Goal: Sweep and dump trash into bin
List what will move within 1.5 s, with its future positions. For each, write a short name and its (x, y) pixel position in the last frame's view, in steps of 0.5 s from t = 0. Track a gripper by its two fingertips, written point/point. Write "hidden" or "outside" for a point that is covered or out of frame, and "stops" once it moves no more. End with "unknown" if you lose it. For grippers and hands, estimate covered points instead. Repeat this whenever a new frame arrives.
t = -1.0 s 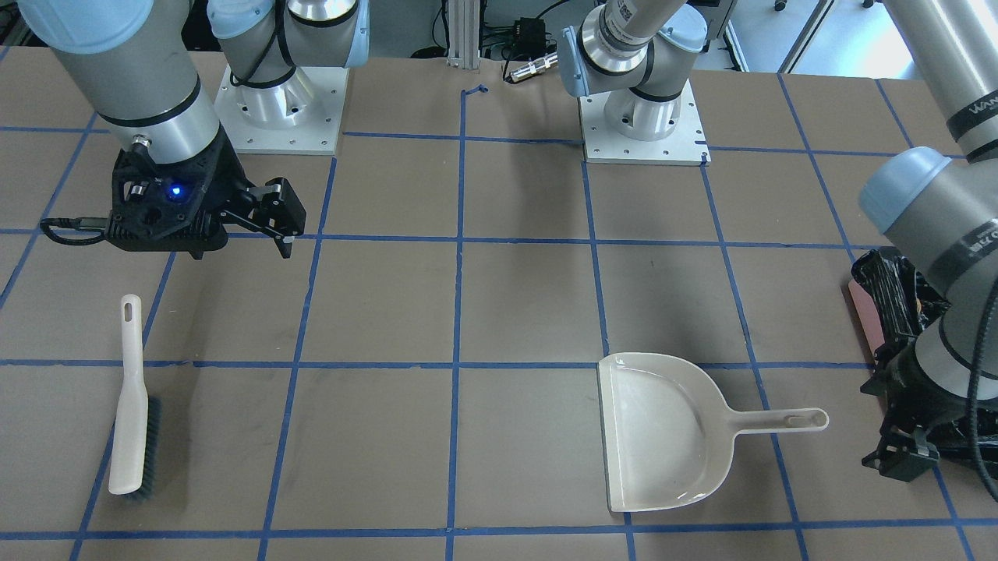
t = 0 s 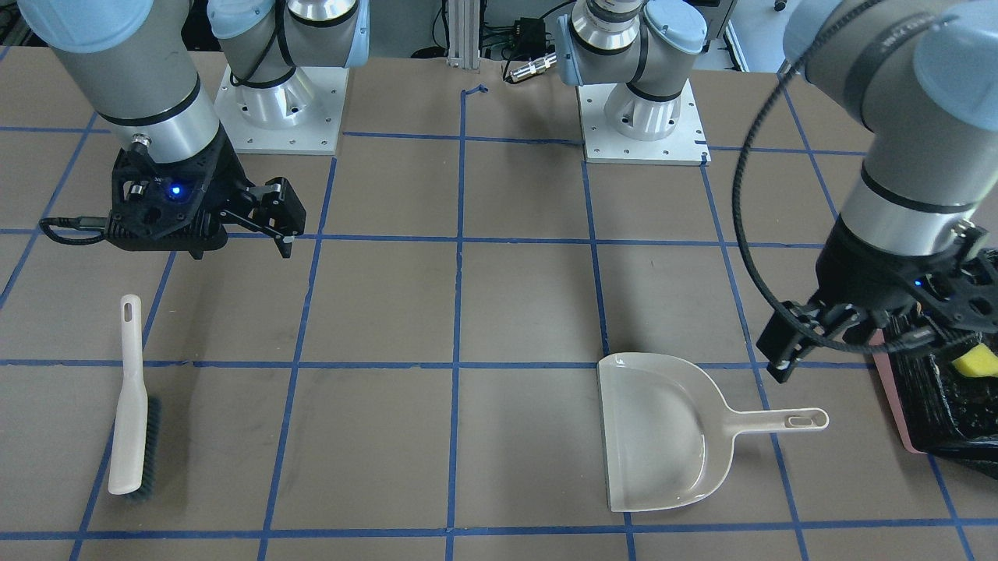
robot's left gripper: (845, 350)/(777, 379) (747, 305)/(664, 312) (705, 261)/(624, 260) (669, 233)/(593, 226)

